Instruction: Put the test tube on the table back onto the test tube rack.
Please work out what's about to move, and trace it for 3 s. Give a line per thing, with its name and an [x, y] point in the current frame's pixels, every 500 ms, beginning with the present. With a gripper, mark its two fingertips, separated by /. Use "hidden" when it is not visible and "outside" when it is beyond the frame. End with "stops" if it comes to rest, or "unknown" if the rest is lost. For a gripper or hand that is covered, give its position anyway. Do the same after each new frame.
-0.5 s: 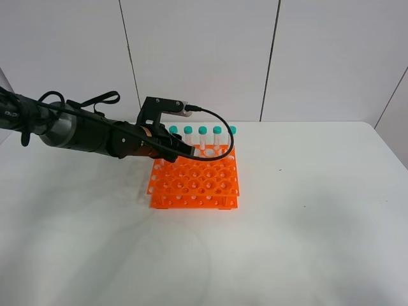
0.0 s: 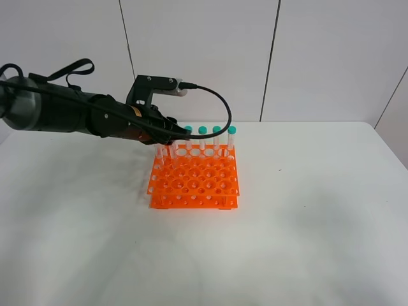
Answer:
black robot gripper: [189, 135]/[177, 123] [147, 113]/[135, 103] [115, 98]/[103, 87] outside outside outside outside

